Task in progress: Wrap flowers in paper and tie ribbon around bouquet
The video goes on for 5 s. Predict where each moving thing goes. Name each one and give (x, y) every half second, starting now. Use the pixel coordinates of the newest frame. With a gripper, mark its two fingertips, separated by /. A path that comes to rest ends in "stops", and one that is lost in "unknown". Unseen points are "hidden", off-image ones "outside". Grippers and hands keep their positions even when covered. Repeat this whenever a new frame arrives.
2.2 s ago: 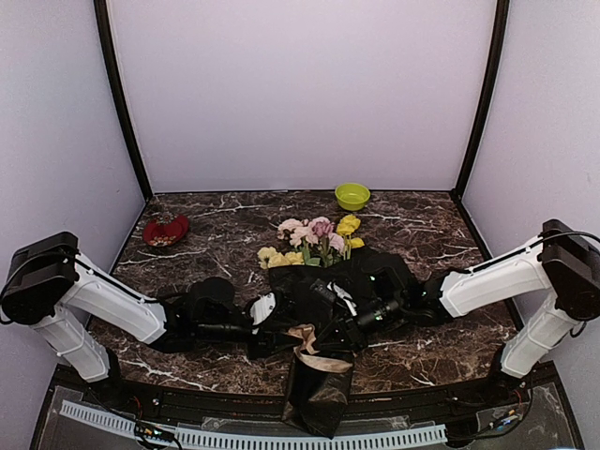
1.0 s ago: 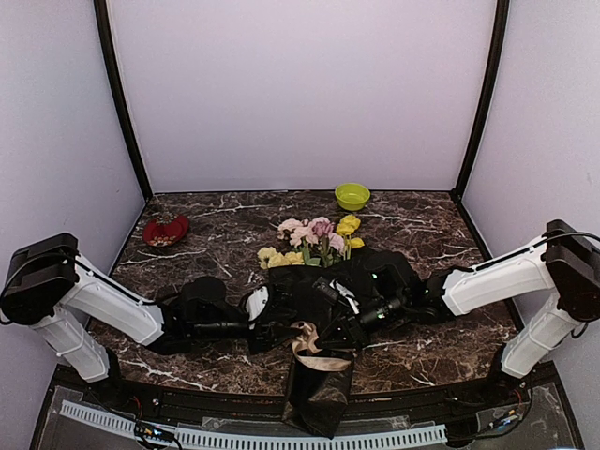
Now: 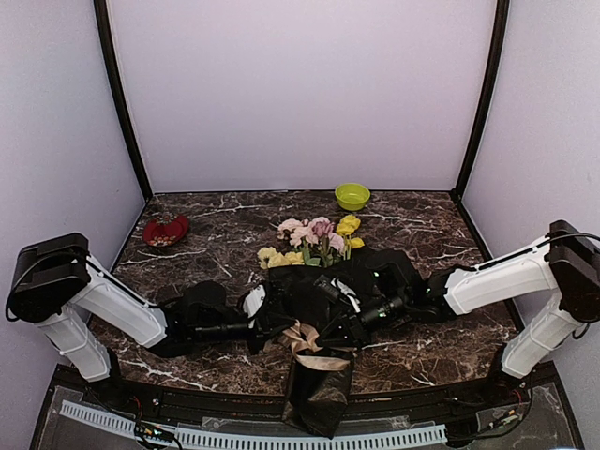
robot's left gripper: (295, 321)/(295, 321) (284, 313)/(284, 313) (271, 295)/(285, 311) (267, 329)/(275, 344) (280, 337)/(288, 354) (290, 330)/(296, 346) (282, 320)/(289, 337) (255, 310)/(269, 324) (261, 320)/(275, 335) (263, 329)/(272, 340) (269, 337)/(269, 337)
robot's right gripper: (317, 342)/(317, 342) (318, 341)/(318, 341) (318, 344)/(318, 344) (316, 342)/(316, 342) (316, 341)/(316, 341) (314, 338)/(314, 338) (322, 326)/(326, 322) (374, 312)/(385, 311) (361, 298)/(371, 298) (349, 289)/(358, 282) (283, 381)/(290, 359)

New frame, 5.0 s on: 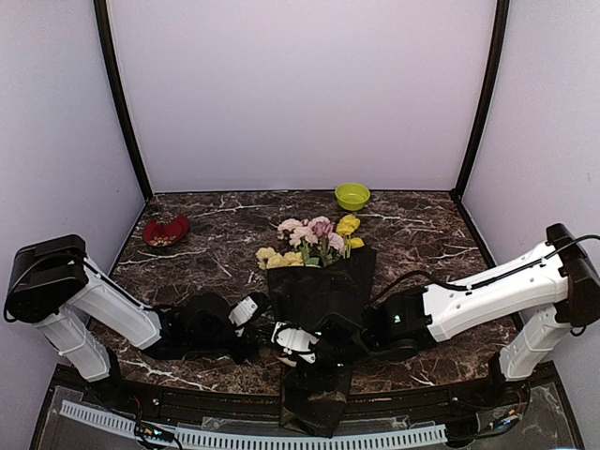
flower bouquet in black paper: (318, 311) (318, 311) (318, 311) (318, 311) (319, 308) (323, 290) (328, 272) stops
tan satin ribbon: (305, 343) (303, 343) (303, 341) (310, 327) (316, 314) (322, 311) (328, 308) (323, 301) (318, 295) (314, 295) (309, 298)
robot's left gripper: (269, 337)/(269, 337) (265, 330)/(265, 330) (250, 324)/(250, 324) (225, 312)/(225, 312) (200, 301)/(200, 301) (168, 307)/(168, 307) (155, 312)/(155, 312) (217, 295)/(217, 295) (321, 253)/(335, 287) (343, 257)/(343, 257) (337, 244)/(337, 244)
robot's right gripper: (283, 381)/(290, 359) (291, 373)/(297, 353) (298, 357)/(298, 357) (349, 287)/(349, 287) (392, 264)/(392, 264) (446, 283)/(446, 283) (466, 301)/(466, 301) (437, 237)/(437, 237) (344, 223)/(344, 223) (334, 236)/(337, 229) (342, 333)/(345, 331)

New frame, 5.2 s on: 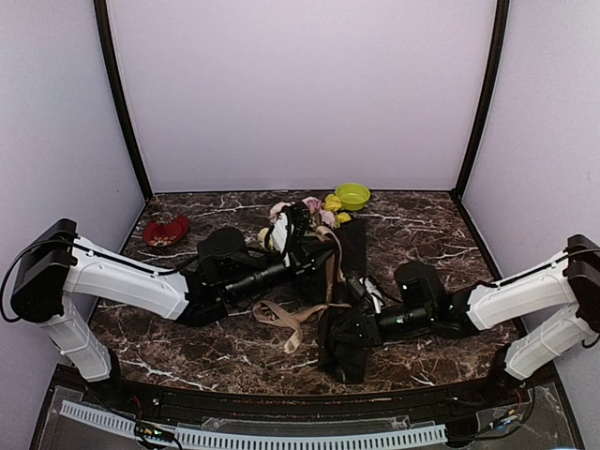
robot's left gripper: (340, 243)/(340, 243) (354, 246)/(354, 246) (344, 254)/(344, 254) (345, 253)/(345, 253) (346, 254)/(346, 254) (330, 269)/(330, 269) (327, 269)/(327, 269) (330, 269)/(330, 269) (334, 269)/(334, 269) (293, 227)/(319, 246) (262, 276)/(283, 297)
robot's right gripper: (334, 336)/(336, 335) (331, 351)/(333, 351) (353, 283)/(358, 273) (332, 295)/(342, 280) (318, 286)/(328, 271) (318, 284)/(328, 270) (322, 287)/(330, 272) (323, 291)/(326, 283) (322, 285)/(322, 285) (326, 282)/(326, 282) (331, 278)/(331, 278)

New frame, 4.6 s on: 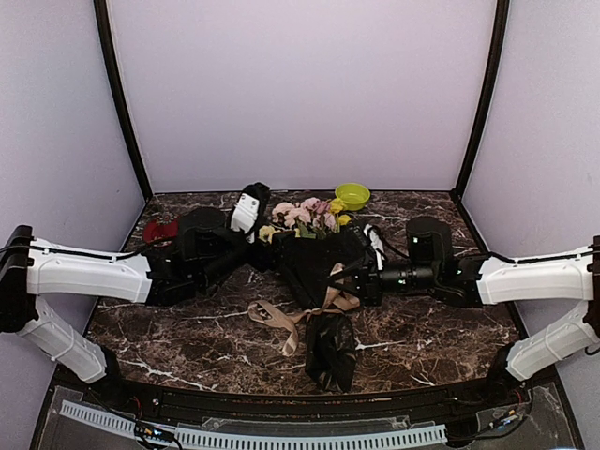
tan satin ribbon: (308, 311) (308, 310) (310, 311) (314, 311) (314, 311) (315, 309) (311, 305) (296, 307) (287, 307) (289, 312) (289, 313)
robot's left gripper: (270, 219)/(297, 234) (260, 294)/(282, 318) (276, 315)/(290, 340) (278, 325)/(285, 339) (284, 323)/(292, 341) (292, 338)/(294, 340) (241, 319)/(241, 319) (164, 287)/(164, 287) (138, 303)/(138, 303) (129, 309)/(129, 309) (127, 308)/(127, 308)
robot's right gripper: (328, 280)/(328, 280) (331, 274)/(331, 274) (327, 267)/(327, 267) (329, 280)/(329, 280) (328, 281)/(328, 281) (328, 281)/(328, 281) (335, 273)/(335, 273) (370, 279)/(370, 279) (406, 301)/(406, 301) (409, 307)/(409, 307) (411, 309)/(411, 309)

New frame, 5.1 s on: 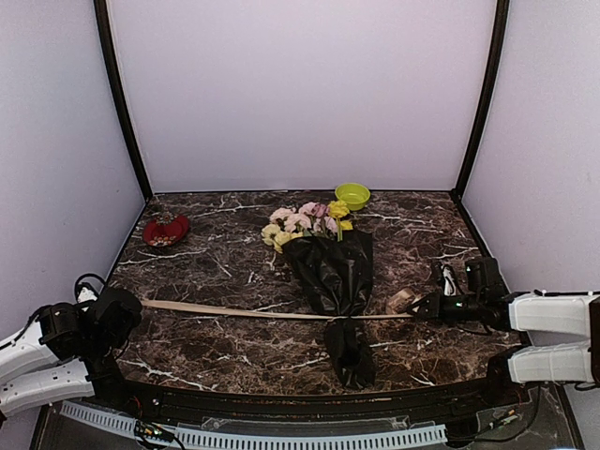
tan satin ribbon: (289, 313) (289, 311) (329, 292) (343, 270) (341, 265) (339, 259) (338, 253) (341, 262) (343, 267) (344, 269) (343, 287)
robot's left gripper: (127, 308)/(127, 308) (149, 278)/(149, 278) (292, 203)/(292, 203) (331, 178)/(331, 178) (336, 171)/(336, 171) (308, 151)/(308, 151) (308, 152)/(308, 152) (320, 170)/(320, 170) (325, 181)/(325, 181) (327, 183)/(327, 183) (311, 172)/(311, 172)
robot's right gripper: (411, 310)/(411, 310) (408, 303)/(412, 304) (415, 261)/(431, 265) (342, 308)/(350, 293) (315, 315)/(327, 294) (312, 309)/(325, 288) (332, 301)/(343, 277) (357, 278)/(368, 239) (344, 293)/(353, 258) (324, 294)/(328, 277) (322, 303)/(322, 303)

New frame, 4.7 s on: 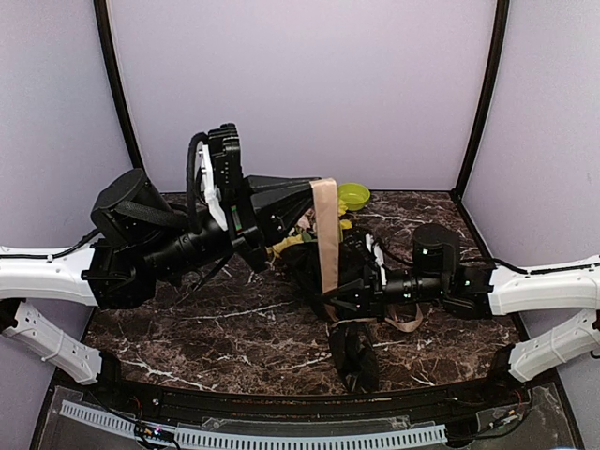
tan satin ribbon: (344, 269) (343, 303) (344, 324) (351, 324) (359, 321) (365, 321) (368, 319) (368, 316) (365, 301) (335, 317) (313, 328)
robot's left gripper: (327, 182)/(327, 182) (264, 224)/(264, 224) (274, 314)/(291, 340) (318, 305)/(333, 335) (338, 310)/(349, 329) (345, 319)/(345, 319) (342, 317)/(342, 317) (342, 319)/(342, 319) (343, 328)/(343, 328) (341, 338)/(341, 338) (333, 335)/(333, 335)
robot's right gripper: (322, 298)/(323, 291) (333, 301)/(333, 301) (338, 316)/(338, 316) (337, 314)/(337, 314) (338, 308)/(338, 308) (337, 306)/(339, 303) (402, 280)/(423, 280) (409, 304)/(409, 304) (355, 252)/(355, 252) (233, 291)/(251, 281) (281, 268)/(309, 248)

